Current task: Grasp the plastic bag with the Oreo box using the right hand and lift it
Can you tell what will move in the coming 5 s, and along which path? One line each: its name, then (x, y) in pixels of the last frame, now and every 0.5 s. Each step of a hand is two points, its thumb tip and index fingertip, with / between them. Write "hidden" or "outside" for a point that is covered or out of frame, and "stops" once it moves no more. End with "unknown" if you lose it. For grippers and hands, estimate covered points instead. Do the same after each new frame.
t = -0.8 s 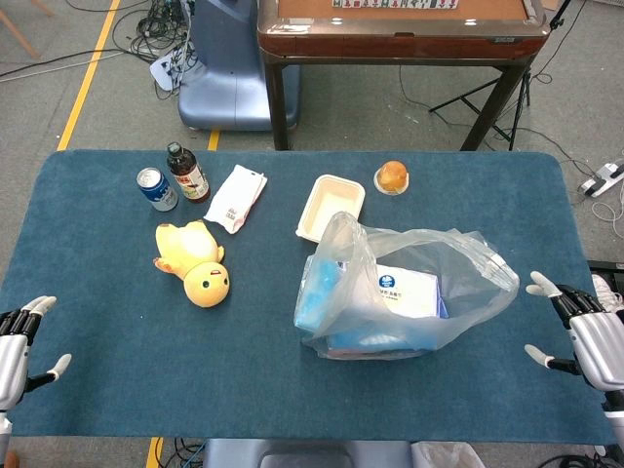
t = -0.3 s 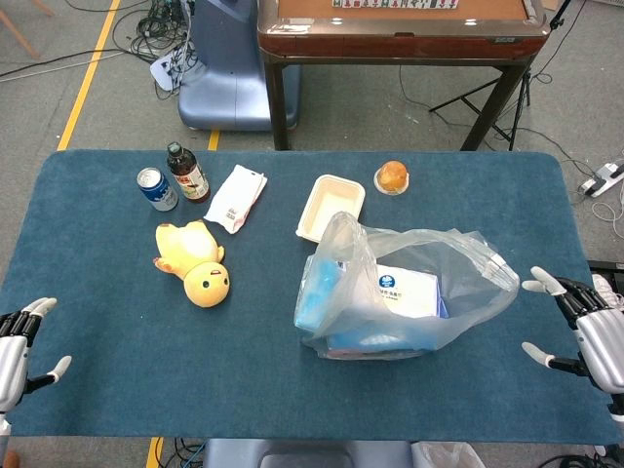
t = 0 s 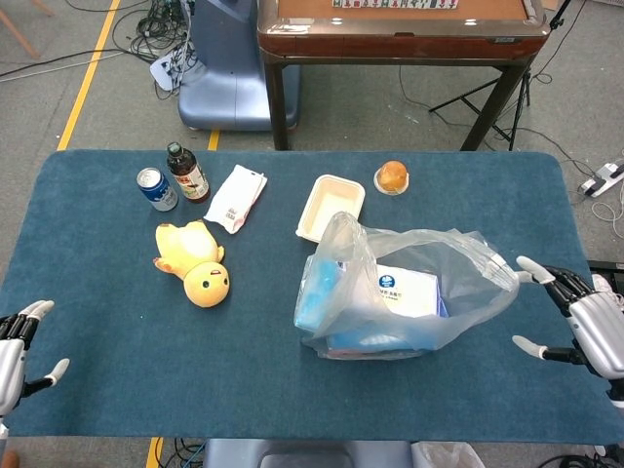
clear plastic bag with snack boxes: (392, 291) (393, 291) (387, 288) (380, 289) (376, 289) (374, 289) (368, 291) (365, 292) (364, 292) (363, 291) (368, 287)
left robot hand: (67, 360)/(53, 303) (65, 362)/(49, 305) (64, 363)/(48, 308) (60, 367)/(45, 311) stops
right robot hand: (514, 338)/(518, 259) (495, 335)/(492, 254) (464, 342)/(447, 263) (436, 355)/(404, 275) (413, 352)/(375, 276) (392, 350)/(349, 277) (373, 351)/(326, 280) (356, 345)/(305, 276) (349, 336)/(293, 274) (367, 314)/(312, 283) (378, 248)/(368, 260)

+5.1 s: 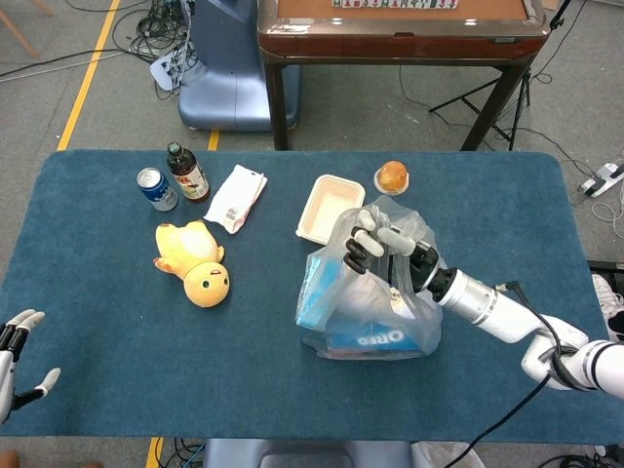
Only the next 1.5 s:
clear plastic bag with snack boxes: (370, 286) (369, 278) (369, 249) (336, 265)
right robot hand: (379, 233)/(380, 254) (371, 186)/(404, 234) (348, 158)/(388, 217) (311, 149)/(351, 208)

